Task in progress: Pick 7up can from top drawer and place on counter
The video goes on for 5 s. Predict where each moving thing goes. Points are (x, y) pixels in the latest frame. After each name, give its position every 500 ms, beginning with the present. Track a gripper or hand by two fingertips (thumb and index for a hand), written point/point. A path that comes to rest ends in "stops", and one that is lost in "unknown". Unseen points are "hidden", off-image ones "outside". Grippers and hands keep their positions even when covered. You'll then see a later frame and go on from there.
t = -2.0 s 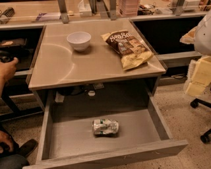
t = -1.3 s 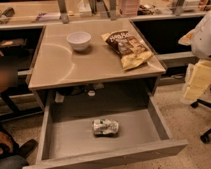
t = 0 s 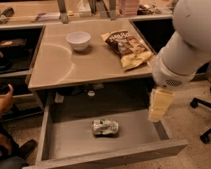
robot gripper: (153, 120)/(148, 63) (148, 121)/(148, 66) (137, 128)/(140, 75) (124, 133)/(129, 83) (119, 136)/(123, 87) (120, 136)/(124, 88) (122, 137)/(126, 90) (123, 138)/(126, 92) (124, 139)/(127, 95) (119, 142)/(121, 95) (112, 144)/(116, 96)
human hand on the right: (10, 85)/(11, 96) (3, 86)/(4, 97) (2, 84)/(3, 95) (2, 86)/(3, 96) outside (1, 82)/(3, 94) outside (13, 61)/(12, 67) outside outside outside

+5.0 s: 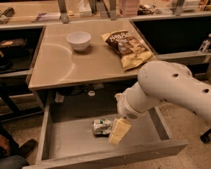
silver 7up can: (105, 127) (105, 127) (105, 127) (105, 127) (105, 127) (105, 127) (105, 127) (104, 127) (104, 125) (105, 117) (106, 109)
robot gripper: (112, 144)/(116, 96) (101, 139)/(107, 96) (99, 137)/(106, 98) (100, 138)/(107, 101) (101, 139)/(108, 105) (102, 141)/(108, 109) (103, 143)/(108, 112) (103, 137)/(106, 121) (103, 135)/(106, 119) (104, 127)/(107, 111) (104, 119)/(108, 103)
human hand on the right: outside outside outside (12, 73)/(13, 85) (16, 80)/(16, 92) (12, 85)/(13, 94) (9, 89)/(10, 97) (5, 91)/(6, 98) outside outside outside

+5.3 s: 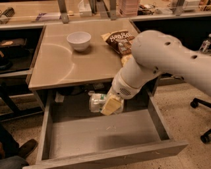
silver 7up can: (106, 104) (96, 89) (85, 74) (81, 72) (74, 69) (66, 63) (63, 62) stops
robot gripper: (105, 114)/(108, 97) (94, 99)/(98, 82) (83, 83)/(87, 66) (79, 81)/(83, 64) (73, 77)/(76, 61) (65, 71)/(69, 55) (61, 69)/(65, 54) (60, 70)/(64, 56) stops

